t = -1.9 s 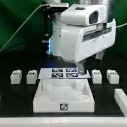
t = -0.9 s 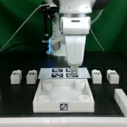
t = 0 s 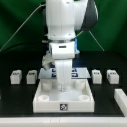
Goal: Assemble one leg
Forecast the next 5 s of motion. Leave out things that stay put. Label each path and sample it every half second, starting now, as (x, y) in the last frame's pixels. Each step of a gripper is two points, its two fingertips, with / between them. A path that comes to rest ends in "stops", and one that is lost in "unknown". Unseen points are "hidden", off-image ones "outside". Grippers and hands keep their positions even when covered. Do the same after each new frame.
white square tabletop: (64, 95) (65, 96) (67, 98) (73, 100) (92, 105) stops
gripper: (64, 89)/(63, 82) (63, 86)/(63, 85) (63, 86)/(63, 85) (70, 89)/(70, 88) (87, 94)/(86, 93) (87, 94)/(86, 93) (87, 98)/(85, 90) (87, 99)/(84, 90) (87, 96)/(86, 87) (104, 79)/(113, 73) (109, 77)/(126, 73)

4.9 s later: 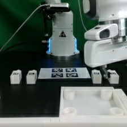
white table leg with tags: (113, 77) (113, 77) (113, 77) (113, 77) (113, 77) (114, 76) (115, 76) (115, 73) (112, 64) (109, 56) (111, 52)
gripper: (109, 77)/(126, 72) (108, 75)/outside (108, 73)/(126, 70) (107, 72)/(125, 70) (107, 77)/(125, 75) (111, 77)/(122, 76) (112, 77)/(120, 76) (112, 77)/(120, 76) (106, 60)/(115, 59) (104, 53)/(114, 51) (104, 46)/(115, 45)

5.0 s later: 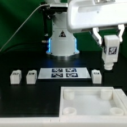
white table leg with tags: (111, 52) (109, 56) (115, 65) (120, 84) (118, 92) (118, 95) (118, 98) stops
gripper: (104, 46)/(115, 45) (103, 49)/(113, 48) (108, 58)/(120, 56) (113, 77)/(125, 75) (111, 84)/(123, 83) (110, 88)/(122, 86) (111, 91)/(123, 89) (104, 93)/outside (103, 93)/outside (105, 89)/outside (105, 90)/outside

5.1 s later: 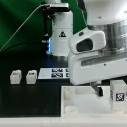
white table leg with tags: (118, 97) (118, 97) (117, 97) (117, 98) (118, 99) (120, 99) (120, 99) (120, 98) (120, 99) (119, 99) (119, 100)
gripper: (104, 92)/outside (107, 94)/(125, 91) (110, 93)/(123, 93) (118, 93)/(125, 97) (122, 92)/outside (111, 91)/outside (110, 94)/outside (114, 94)/outside (114, 94)/(126, 97) (122, 95)/(125, 100) (117, 92)/outside

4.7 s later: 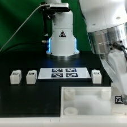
gripper: (121, 94)/(125, 100) (114, 92)/outside (106, 96)/outside (109, 98)/outside (111, 96)/(122, 99) (116, 95)/(119, 100) (113, 93)/outside (108, 95)/outside (107, 96)/outside (111, 95)/(124, 97) (116, 93)/(119, 99)

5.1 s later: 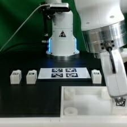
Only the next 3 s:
white square tabletop: (93, 105) (93, 105) (93, 105) (93, 105) (93, 105) (93, 103) (90, 103)
white table leg with tags: (119, 101) (119, 101) (119, 101) (119, 101) (117, 101) (119, 102) (115, 101)
gripper: (117, 93)/(119, 99) (112, 93)/outside (106, 95)/outside (107, 96)/outside (111, 95)/(122, 98) (117, 94)/(118, 100) (116, 93)/(113, 99)

